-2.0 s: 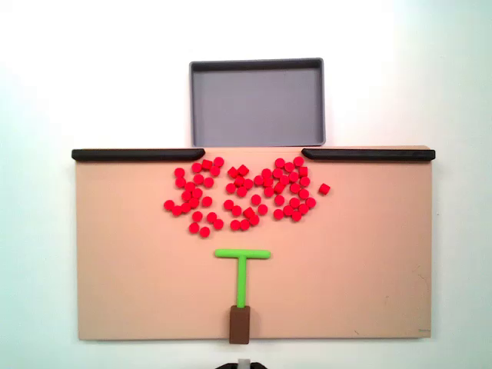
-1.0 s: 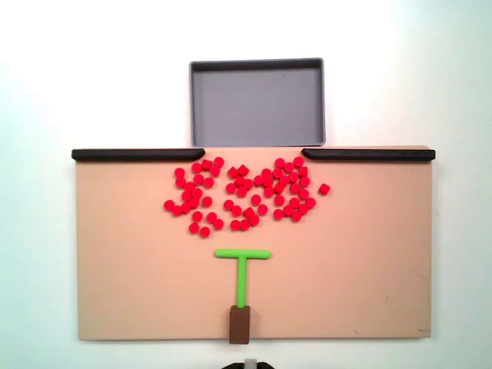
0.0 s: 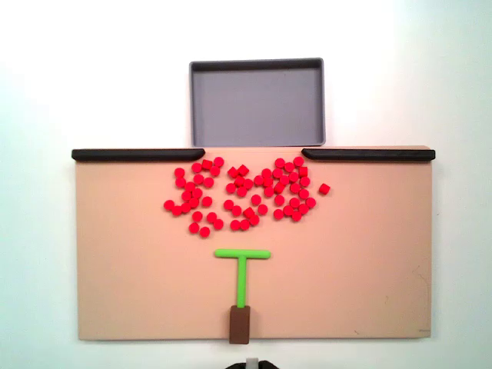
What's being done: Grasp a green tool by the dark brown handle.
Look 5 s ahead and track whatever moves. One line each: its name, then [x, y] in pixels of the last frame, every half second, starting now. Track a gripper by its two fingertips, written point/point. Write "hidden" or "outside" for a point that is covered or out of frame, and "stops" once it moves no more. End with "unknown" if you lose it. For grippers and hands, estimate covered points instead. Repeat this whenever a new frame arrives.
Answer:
black robot gripper: [249, 358]/[255, 358] [246, 357]/[252, 357] [243, 356]/[249, 356] [240, 346]/[247, 345] [235, 343]/[246, 343] [212, 345]/[248, 342] [203, 341]/[259, 336] [204, 334]/[261, 331] [207, 328]/[261, 326] [213, 320]/[260, 319] [222, 318]/[258, 318]

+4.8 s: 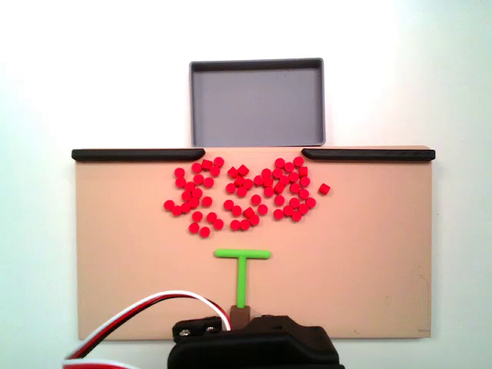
green T-shaped tool with brown handle: [241, 296] [241, 296] [241, 296] [241, 296] [241, 296] [241, 295] [243, 294] [253, 294] [261, 301] [268, 309] [267, 315]
black robot gripper: [221, 318]/[259, 317] [224, 318]/[257, 318] [223, 319]/[254, 319] [223, 319]/[252, 319] [227, 320]/[253, 320] [230, 321]/[253, 320] [232, 319]/[255, 319] [243, 321]/[268, 320] [251, 329]/[277, 327] [257, 338]/[284, 336] [256, 342]/[284, 340]

